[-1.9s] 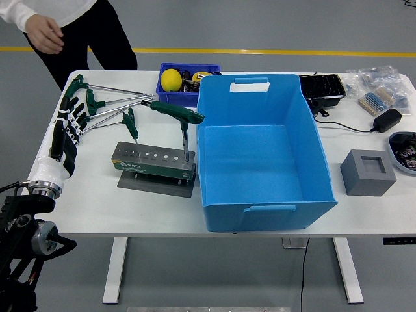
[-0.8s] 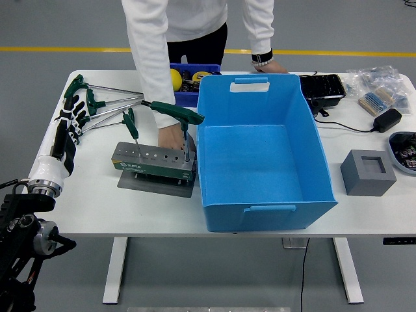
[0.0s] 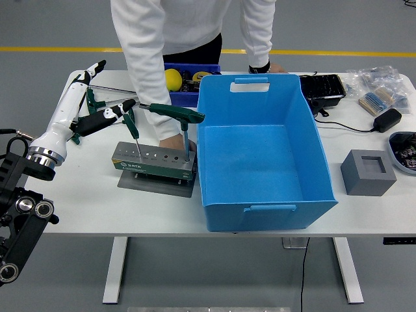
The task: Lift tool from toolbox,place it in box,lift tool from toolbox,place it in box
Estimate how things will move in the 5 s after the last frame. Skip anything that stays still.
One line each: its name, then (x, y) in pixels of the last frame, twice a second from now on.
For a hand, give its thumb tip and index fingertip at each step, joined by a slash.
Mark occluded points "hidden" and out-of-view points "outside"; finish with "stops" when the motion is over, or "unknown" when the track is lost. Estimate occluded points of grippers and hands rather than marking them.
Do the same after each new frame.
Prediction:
large green T-handle hex key: (177, 125) (177, 126) (177, 126) (177, 126) (177, 126) (177, 126) (177, 126) (178, 126) (180, 124) (182, 122) (182, 116)
white and black robot hand: (135, 101)/(105, 61) (186, 131)/(177, 68) (203, 144)/(209, 90) (199, 139)/(193, 102) (196, 137)/(182, 110) (194, 136)/(175, 116) (193, 135)/(171, 119) (195, 133)/(171, 119) (198, 129)/(171, 116) (200, 124)/(172, 113) (201, 115)/(171, 105)

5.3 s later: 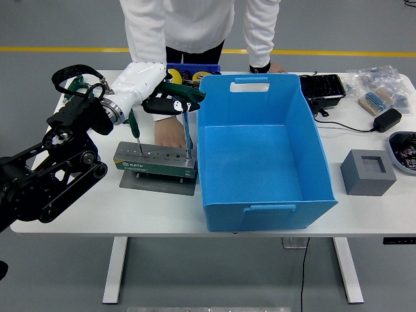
large green T-handle hex key: (181, 109) (179, 91) (182, 73) (208, 71) (243, 93) (258, 152) (262, 172) (263, 163) stops
white and black robot hand: (200, 107)/(168, 96) (196, 87)/(162, 73) (199, 66)/(162, 51) (225, 65)/(187, 46) (262, 90)/(225, 67) (279, 141)/(252, 118) (288, 146)/(279, 116) (259, 135)/(258, 96) (197, 131)/(184, 109) (172, 142)/(151, 130) (166, 150)/(145, 137)
human hand on the left: (192, 145)/(184, 153) (194, 140)/(186, 150) (181, 143)/(169, 149) (171, 147)/(158, 150) (170, 148)/(159, 152) stops

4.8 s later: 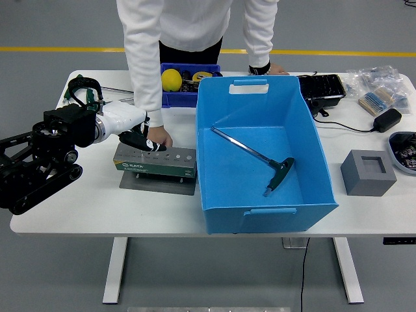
small green T-handle hex key: (133, 132) (133, 132) (133, 132) (132, 133) (133, 131) (136, 125) (139, 120) (158, 101) (176, 81) (211, 118) (228, 148)
white and black robot hand: (166, 148)/(146, 135) (166, 154)/(145, 139) (163, 156)/(141, 141) (161, 154)/(138, 141) (162, 151)/(138, 136) (165, 143)/(140, 126) (166, 137)/(142, 118) (179, 110)/(156, 91) (196, 85)/(170, 68) (232, 117)/(203, 106) (250, 148)/(222, 137)
human hand on the left: (170, 148)/(159, 153) (170, 148)/(159, 153) (170, 148)/(159, 153) (170, 148)/(159, 153) (168, 147)/(157, 152) (141, 116)/(130, 120) (78, 40)/(68, 46) outside outside outside outside
human hand on the right: (263, 77)/(285, 77) (263, 77)/(285, 77) (263, 77)/(285, 77) (263, 77)/(285, 77) (263, 77)/(285, 77) (259, 75)/(277, 76) (248, 68)/(259, 72) (177, 27)/(183, 31) (83, 25)/(89, 22) outside outside

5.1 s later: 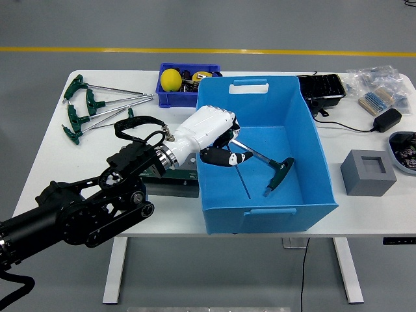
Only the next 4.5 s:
small green T-handle hex key: (231, 154) (249, 167) (243, 187) (241, 192) stops
white and black robot hand: (253, 154)/(226, 143) (264, 173)/(242, 164) (260, 193)/(251, 179) (249, 157)/(243, 140) (199, 104)/(189, 87) (135, 126)/(125, 101) (129, 164)/(125, 128) (141, 173)/(141, 135) (141, 177)/(141, 142) (140, 176)/(139, 142)

